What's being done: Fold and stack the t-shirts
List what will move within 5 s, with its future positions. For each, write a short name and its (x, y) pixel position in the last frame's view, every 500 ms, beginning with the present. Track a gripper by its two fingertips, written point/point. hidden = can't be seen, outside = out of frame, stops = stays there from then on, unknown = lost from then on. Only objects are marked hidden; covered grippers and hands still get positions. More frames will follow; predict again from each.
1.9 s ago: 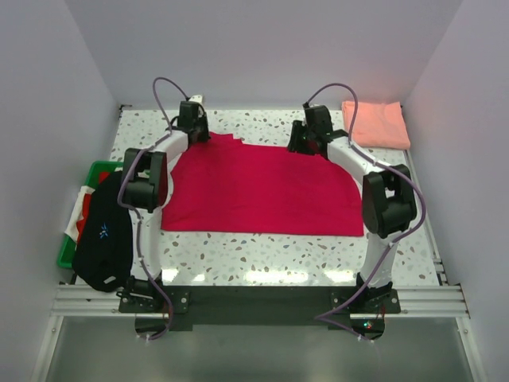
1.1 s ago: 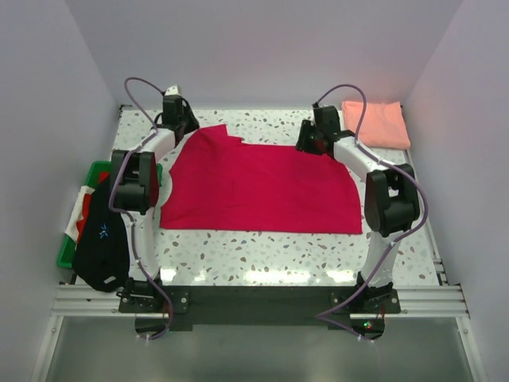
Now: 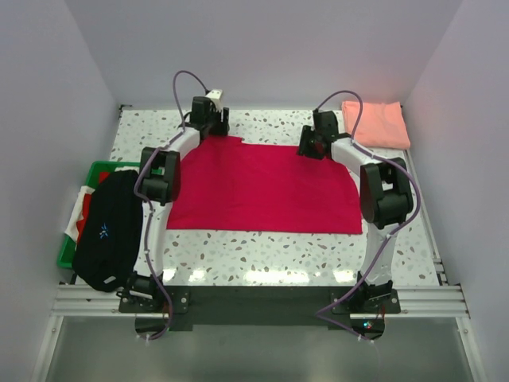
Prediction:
robot's left gripper: (215, 125)/(228, 128) (219, 127)/(219, 127) (210, 124)/(210, 124) (196, 123)/(196, 123) (199, 123)/(199, 123) (201, 124)/(201, 124) (201, 119)/(201, 119) (198, 112)/(198, 112) (195, 110)/(195, 110) (189, 125)/(189, 125) (182, 145)/(182, 145)
robot's right gripper: (298, 153)/(307, 155) (299, 152)/(308, 154) (300, 152)/(309, 154) (307, 150)/(315, 153) (338, 144)/(348, 149) (340, 150)/(348, 154) (344, 149)/(344, 149) (348, 141)/(348, 141) (353, 134)/(353, 134) (357, 146)/(357, 146) (358, 163)/(358, 163)

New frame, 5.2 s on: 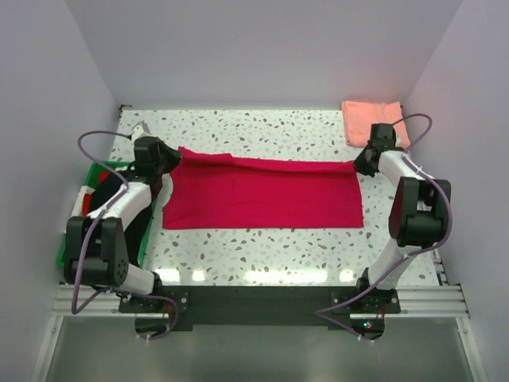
robot's left gripper: (180, 152)/(180, 152) (177, 166)/(177, 166) (176, 172)/(176, 172) (176, 181)/(176, 181) (180, 192)/(180, 192) (182, 198)/(182, 198) (182, 208)/(186, 205) (179, 196)/(183, 192) (181, 198)/(185, 194) (188, 198)/(191, 196) (190, 200)/(190, 200)
robot's right gripper: (357, 169)/(357, 169) (360, 172)/(360, 172) (359, 179)/(359, 179) (358, 183)/(358, 183) (355, 182)/(361, 187) (338, 178)/(345, 183) (282, 174)/(289, 176) (226, 168)/(234, 167) (220, 187)/(228, 185) (227, 196)/(234, 194) (226, 196)/(233, 194)

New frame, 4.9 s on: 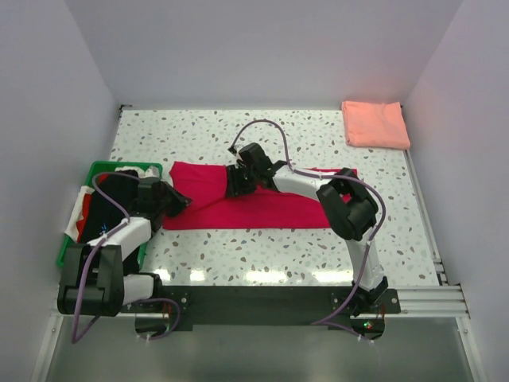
robot's left gripper: (190, 200)/(190, 200) (188, 203)/(188, 203) (187, 215)/(187, 215) (183, 220)/(183, 220) (183, 220)/(183, 220) (183, 219)/(183, 219) (183, 219)/(183, 219) (181, 218)/(183, 216) (189, 203)/(191, 201) (196, 197)/(197, 196) (203, 166)/(204, 165)
robot's right gripper: (226, 196)/(233, 194) (225, 195)/(232, 193) (225, 193)/(234, 191) (220, 181)/(231, 178) (210, 186)/(220, 183) (215, 193)/(220, 192) (218, 197)/(222, 196) (228, 211)/(231, 210) (253, 188)/(265, 187) (320, 174)/(333, 176) (320, 189)/(332, 191)

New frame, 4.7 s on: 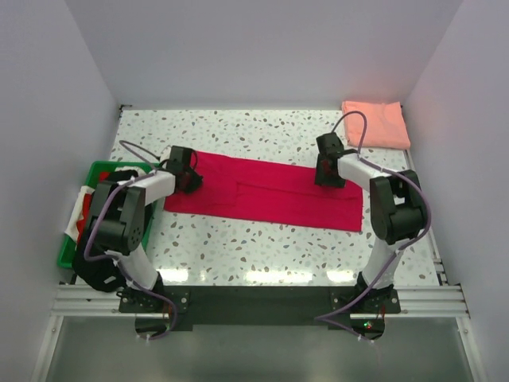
red t-shirt: (264, 191) (266, 186) (245, 192) stops
robot's left gripper: (199, 185)/(200, 184) (209, 149)/(211, 148) (225, 133)/(232, 128) (235, 124)/(241, 117) (226, 120)/(232, 113) (215, 169)/(221, 164) (203, 218)/(209, 216) (214, 255)/(220, 255) (217, 261)/(225, 262) (219, 267)/(220, 267) (219, 269)/(219, 269)
robot's right gripper: (322, 184)/(335, 186) (310, 204)/(321, 207) (248, 231)/(259, 233) (244, 223)/(256, 226) (267, 232)/(279, 232) (277, 245)/(283, 245) (283, 250)/(291, 250) (284, 254)/(292, 252) (279, 264)/(287, 261) stops

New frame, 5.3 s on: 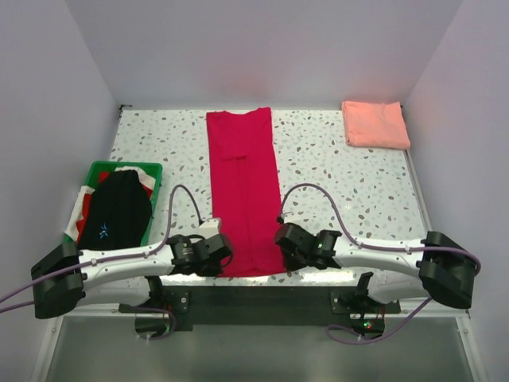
red t-shirt: (247, 193) (247, 193) (247, 193) (246, 194) (245, 195) (246, 196) (246, 196) (246, 196) (246, 196) (245, 194) (243, 179)
robot's left gripper: (218, 270)/(218, 270) (218, 270)/(220, 270) (218, 270)/(224, 271) (221, 270)/(221, 270) (218, 272)/(218, 272) (220, 274)/(220, 274) (213, 278)/(219, 276) (213, 278)/(221, 276) (220, 276)/(220, 276) (220, 266)/(220, 266) (219, 222)/(219, 222)
robot's right gripper: (284, 265)/(286, 264) (288, 265)/(290, 265) (285, 266)/(291, 264) (281, 267)/(287, 265) (282, 269)/(283, 268) (284, 270)/(290, 269) (286, 273)/(297, 271) (282, 272)/(292, 271) (286, 273)/(289, 272) (285, 264)/(285, 264) (276, 220)/(276, 220)

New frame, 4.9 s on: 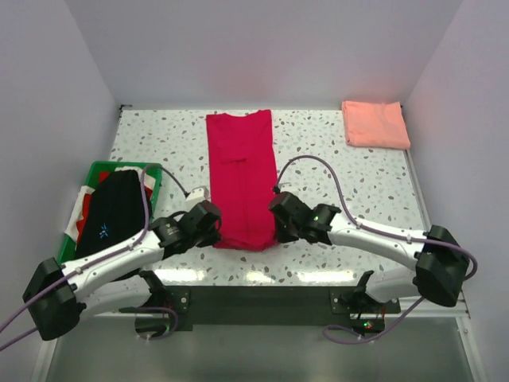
red t-shirt: (243, 182) (243, 171) (243, 165) (243, 163) (243, 163) (244, 163) (246, 161) stops
robot's left gripper: (218, 235)/(218, 235) (219, 187)/(219, 187) (217, 171)/(217, 171) (215, 169)/(215, 169) (206, 163)/(214, 159) (221, 164)/(221, 164) (220, 164)/(220, 164) (219, 164)/(219, 164) (219, 153)/(222, 152) (214, 200)/(221, 195) (217, 212)/(223, 208)
robot's right gripper: (277, 235)/(277, 235) (270, 188)/(270, 188) (275, 167)/(275, 167) (272, 165)/(272, 165) (276, 158)/(287, 161) (257, 164)/(264, 165) (268, 159)/(273, 160) (272, 157)/(277, 159) (284, 163)/(288, 167) (291, 190)/(298, 194) (290, 195)/(297, 198)

